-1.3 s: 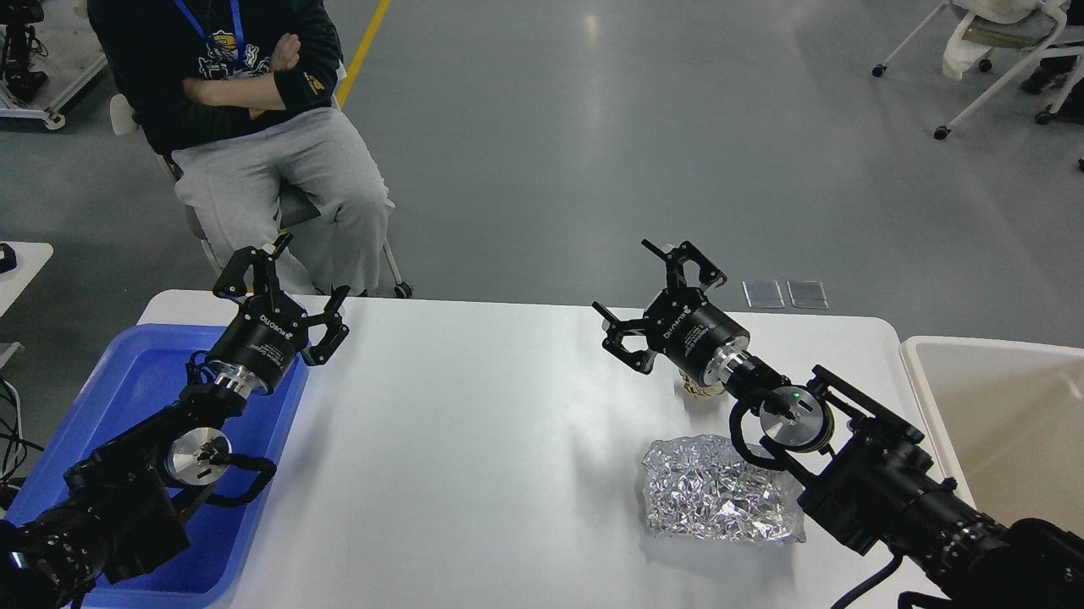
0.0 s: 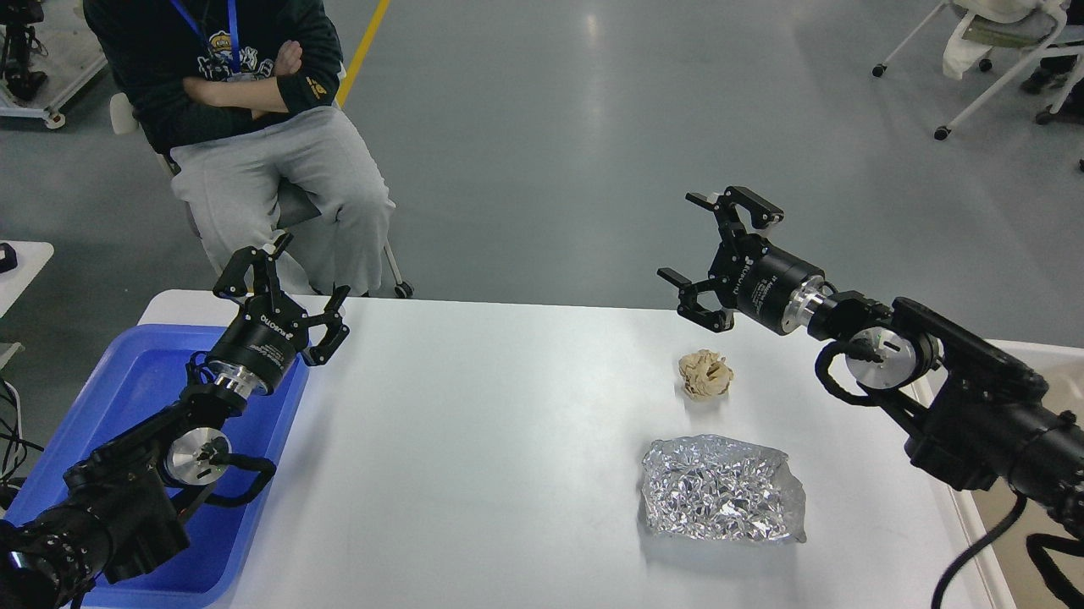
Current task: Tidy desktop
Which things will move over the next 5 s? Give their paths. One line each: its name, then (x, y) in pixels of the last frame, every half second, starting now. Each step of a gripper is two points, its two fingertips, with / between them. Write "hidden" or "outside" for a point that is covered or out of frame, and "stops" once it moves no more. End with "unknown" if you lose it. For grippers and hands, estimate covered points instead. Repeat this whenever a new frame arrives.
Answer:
crumpled aluminum foil tray: (722, 489) (722, 489) (722, 489) (722, 489) (722, 489) (722, 489) (722, 489) (724, 492) (737, 474) (762, 437) (786, 399)
robot's right gripper: (696, 191)/(668, 259) (751, 236)/(760, 301) (768, 359)/(814, 401) (755, 417)/(814, 435) (749, 448)/(808, 459) (757, 464)/(815, 473) (765, 471)/(807, 476) (775, 477)/(789, 478) (778, 482)/(778, 482) (786, 455)/(786, 455) (838, 397)/(838, 397)

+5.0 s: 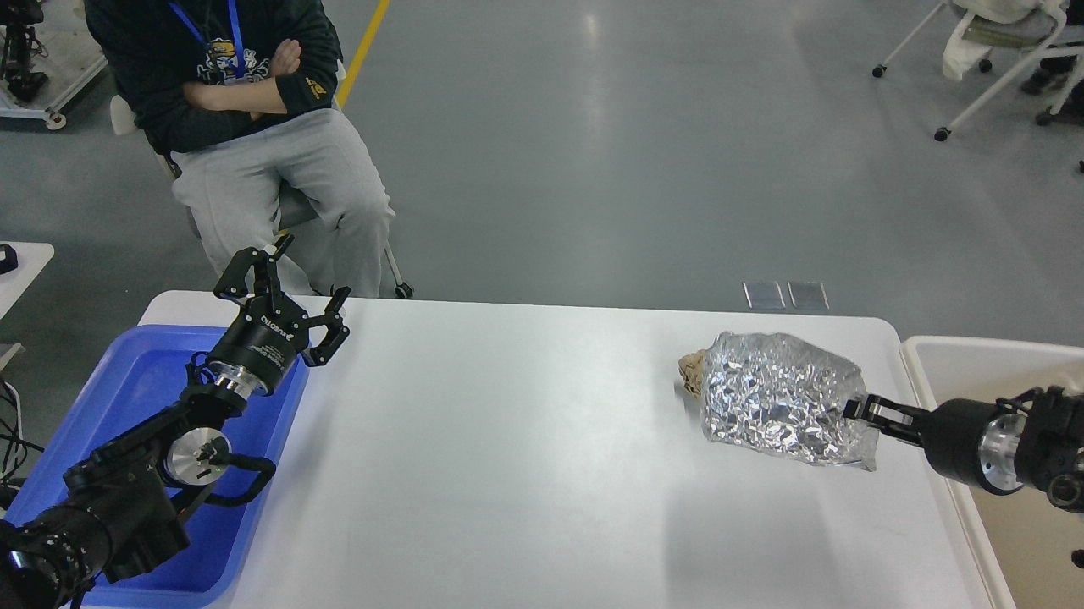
crumpled aluminum foil tray: (786, 399) (888, 343) (1023, 319) (1075, 382) (1079, 431) (1076, 466) (1070, 486) (1064, 484) hidden hidden hidden
robot's right gripper: (838, 397)/(838, 397) (957, 338)/(957, 338) outside outside outside outside outside outside (1064, 442)/(1058, 509) (939, 282)/(902, 340) (799, 159)/(750, 221)

